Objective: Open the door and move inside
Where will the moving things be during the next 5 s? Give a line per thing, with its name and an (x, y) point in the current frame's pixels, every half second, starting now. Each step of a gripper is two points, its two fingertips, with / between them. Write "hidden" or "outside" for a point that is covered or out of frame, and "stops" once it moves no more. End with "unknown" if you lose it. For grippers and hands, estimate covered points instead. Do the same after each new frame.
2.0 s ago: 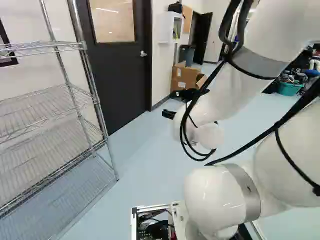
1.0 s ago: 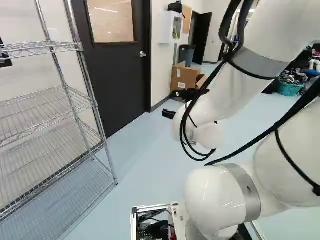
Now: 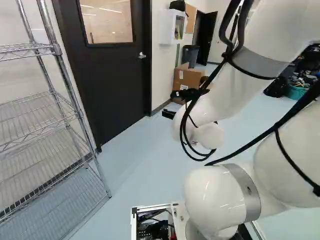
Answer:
black door with window: (110, 64) (129, 64) (146, 65) (152, 66) (144, 70) (132, 74) (121, 78) (114, 81) (112, 83) stops
robot's right gripper: (164, 108)/(186, 107) (164, 108)/(186, 107) (164, 108)/(186, 107) (164, 108)/(186, 107) (164, 108)/(186, 107) (164, 108)/(186, 107) (164, 108)/(186, 107) (164, 108)/(186, 107) (164, 106)/(186, 105) (163, 97)/(184, 96) (163, 89)/(184, 89)

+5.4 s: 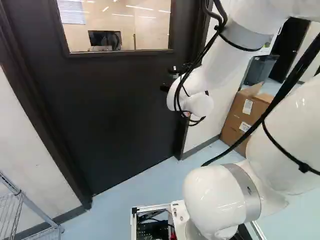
robot's right gripper: (163, 83)/(183, 83) (162, 76)/(183, 76) (162, 69)/(183, 69) (160, 67)/(180, 67) (159, 71)/(178, 71) (159, 76)/(177, 76) (159, 81)/(177, 81) (159, 85)/(177, 85) (160, 87)/(177, 88) (159, 88)/(176, 92) (156, 86)/(171, 90)

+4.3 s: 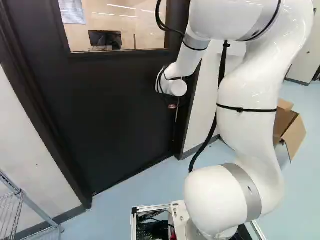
black door with window: (110, 83) (108, 82) (106, 82) (105, 82) (102, 81) (99, 80) (96, 80) (93, 79) (90, 79) stops
robot's right gripper: (160, 87)/(177, 90) (157, 87)/(173, 91) (154, 85)/(169, 89) (150, 84)/(165, 88) (142, 84)/(158, 87) (132, 86)/(148, 85) (122, 87)/(138, 84) (118, 87)/(134, 83) (116, 87)/(132, 83) (117, 89)/(133, 85) (119, 92)/(135, 88)

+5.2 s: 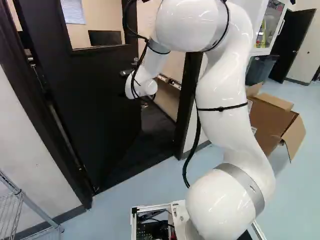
black door with window: (90, 79) (90, 79) (90, 79) (90, 79) (90, 79) (90, 79) (90, 79) (89, 79) (89, 79) (95, 78) (106, 78)
robot's right gripper: (120, 93)/(137, 88) (124, 95)/(141, 91) (128, 98)/(146, 93) (133, 100)/(152, 95) (139, 100)/(158, 96) (145, 101)/(165, 97) stops

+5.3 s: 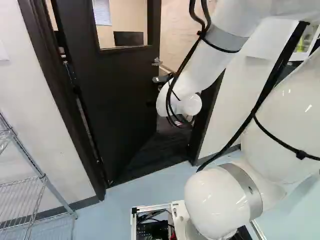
black door with window: (113, 78) (119, 79) (118, 81) (118, 84) (117, 87) (116, 89) (116, 89) (113, 89) (108, 88) (103, 87) (98, 87)
robot's right gripper: (148, 100)/(167, 97) (148, 100)/(167, 97) (148, 100)/(167, 97) (148, 100)/(167, 97) (148, 100)/(167, 97) (147, 100)/(167, 97) (145, 99)/(164, 96) (141, 96)/(159, 93) (137, 93)/(155, 92) (130, 91)/(148, 90) (123, 91)/(141, 89)

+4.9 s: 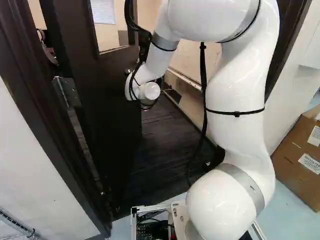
black door with window: (98, 87) (94, 86) (90, 86) (85, 87) (80, 87) (77, 88) (74, 88) stops
robot's right gripper: (124, 91)/(142, 89) (117, 91)/(135, 89) (110, 91)/(129, 89) (103, 91)/(122, 89) (97, 92)/(116, 89) (91, 92)/(111, 89) (98, 92)/(117, 89) (106, 91)/(124, 88) (113, 91)/(132, 88) (120, 90)/(138, 88) (122, 90)/(140, 88)

